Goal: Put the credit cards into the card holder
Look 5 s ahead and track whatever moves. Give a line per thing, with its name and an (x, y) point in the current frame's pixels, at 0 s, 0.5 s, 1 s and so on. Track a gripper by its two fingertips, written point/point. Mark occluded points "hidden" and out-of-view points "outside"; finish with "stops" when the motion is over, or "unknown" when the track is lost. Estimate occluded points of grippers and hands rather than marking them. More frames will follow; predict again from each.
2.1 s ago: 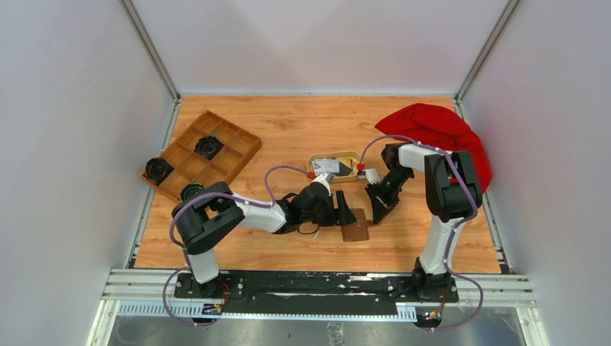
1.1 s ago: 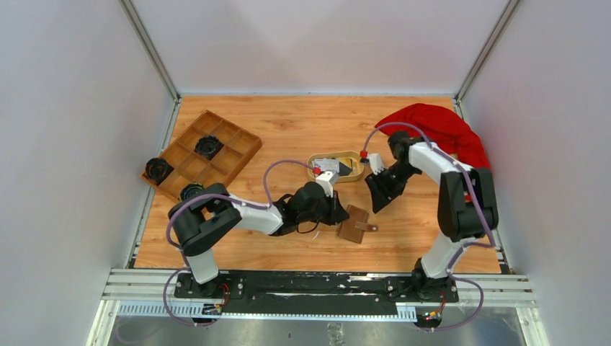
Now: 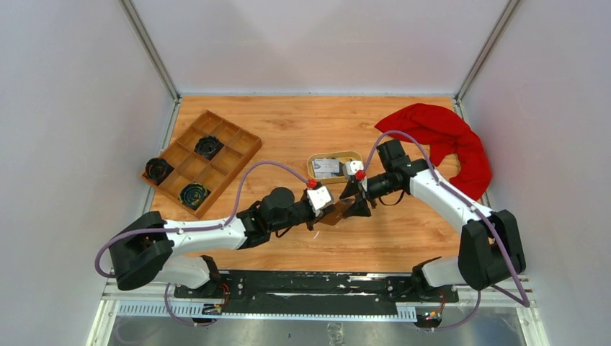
brown leather card holder: (333, 212) (337, 207) (336, 208) (335, 209) (337, 210) (339, 211) (341, 216) (343, 220) stops
robot's left gripper: (335, 208)/(335, 208) (298, 190)/(316, 208) (291, 199)/(309, 214) (294, 205)/(312, 219) (309, 199)/(328, 208) (315, 199)/(331, 206) (324, 204)/(331, 207) (330, 229)/(335, 230) (315, 207)/(332, 215) (328, 198)/(341, 210) (337, 203)/(344, 210)
robot's right gripper: (343, 214)/(340, 199) (347, 203)/(347, 203) (338, 210)/(338, 207) (351, 238)/(339, 215) (354, 195)/(358, 188) (348, 204)/(352, 200) (348, 204)/(348, 203) (343, 205)/(347, 197) (361, 228)/(357, 213) (350, 205)/(349, 205) (354, 210)/(354, 210)

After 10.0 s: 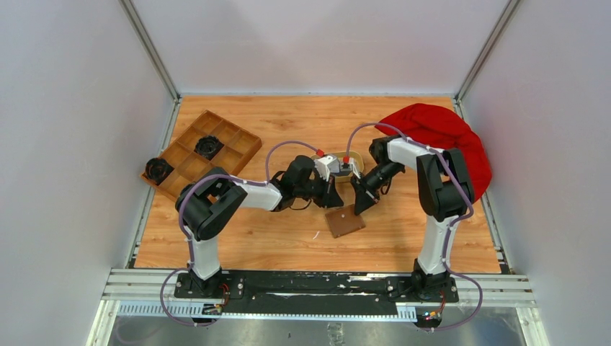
robot's left gripper: (343, 204)/(343, 204) (345, 207)/(345, 207) (345, 210)/(345, 210) (346, 213)/(346, 213) (346, 214)/(346, 214) (345, 214)/(345, 214) (344, 214)/(344, 214) (343, 214)/(343, 214) (345, 213)/(345, 213) (345, 215)/(345, 215) (347, 217)/(347, 217)
robot's right gripper: (355, 214)/(355, 214) (352, 217)/(352, 217) (352, 217)/(352, 217) (352, 217)/(352, 217) (352, 217)/(352, 217) (350, 216)/(350, 216) (350, 214)/(350, 214) (358, 232)/(357, 230) (357, 239)/(351, 231) stops

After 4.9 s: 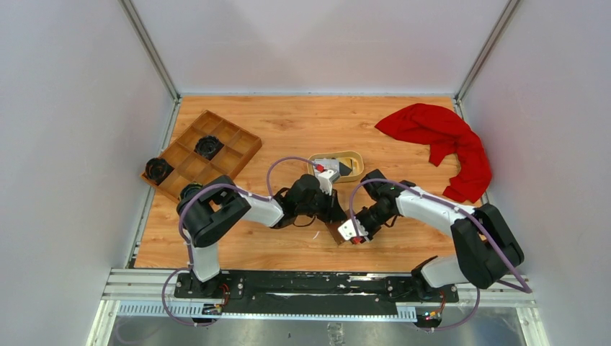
robot's left gripper: (347, 217)/(347, 217) (347, 218)/(347, 218) (347, 219)/(347, 219) (347, 219)/(347, 219) (347, 220)/(347, 220) (346, 221)/(346, 221) (346, 221)/(346, 221) (345, 222)/(345, 222) (344, 225)/(346, 225) (329, 207)/(339, 213) (276, 153)/(300, 167)
robot's right gripper: (355, 236)/(351, 231) (354, 236)/(351, 231) (354, 235)/(351, 232) (354, 235)/(351, 232) (353, 235)/(351, 232) (353, 235)/(351, 232) (353, 234)/(351, 232) (353, 234)/(351, 232) (354, 237)/(350, 231) (356, 227)/(351, 215) (388, 173)/(402, 148)

